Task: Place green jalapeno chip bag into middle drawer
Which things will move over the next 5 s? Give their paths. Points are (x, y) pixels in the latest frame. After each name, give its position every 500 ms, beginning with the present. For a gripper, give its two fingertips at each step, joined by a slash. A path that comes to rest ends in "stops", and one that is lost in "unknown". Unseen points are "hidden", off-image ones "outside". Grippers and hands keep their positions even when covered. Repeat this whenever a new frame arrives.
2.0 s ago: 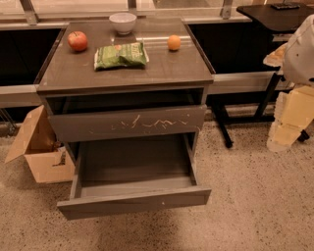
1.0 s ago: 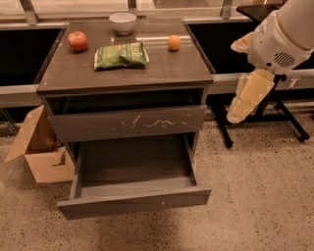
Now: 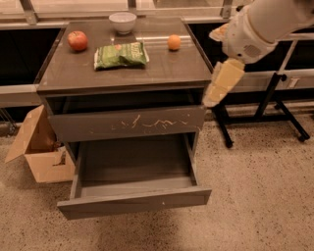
robot gripper: (208, 103)/(210, 35) (179, 89)/(181, 28) (168, 84)/(169, 26) (155, 79)/(158, 25) (142, 74)/(148, 23) (132, 72)/(144, 25) (123, 71)/(139, 26) (120, 69)/(140, 29) (121, 66)/(139, 35) (124, 62)/(137, 41) (126, 59)/(134, 48)

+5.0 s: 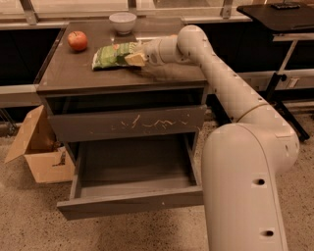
green jalapeno chip bag: (119, 55) (117, 55) (114, 57) (110, 62) (106, 67) (106, 78) (108, 91) (115, 111) (122, 132) (130, 149) (132, 152)
robot gripper: (126, 59)/(134, 48) (129, 53)/(132, 48) (127, 46)/(130, 40) (122, 48)/(125, 42) (117, 51)/(120, 45) (116, 61)/(119, 54) (118, 74)/(121, 67) (126, 95)/(128, 88) (133, 117)/(135, 110) (140, 135)/(143, 129) (143, 140)/(146, 134)

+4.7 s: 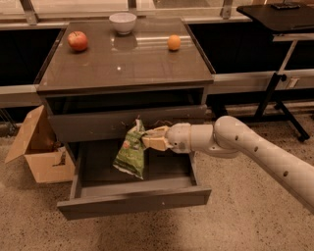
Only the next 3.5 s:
green jalapeno chip bag: (132, 152) (133, 152) (135, 153) (139, 155) (143, 158) (147, 164) (152, 167) (155, 168)
robot gripper: (143, 139)/(145, 133) (144, 140)/(146, 134) (145, 142)/(147, 136) (148, 145)/(150, 140) (151, 149)/(154, 144) (156, 155)/(158, 150) (159, 158)/(161, 153) (160, 159)/(162, 154)

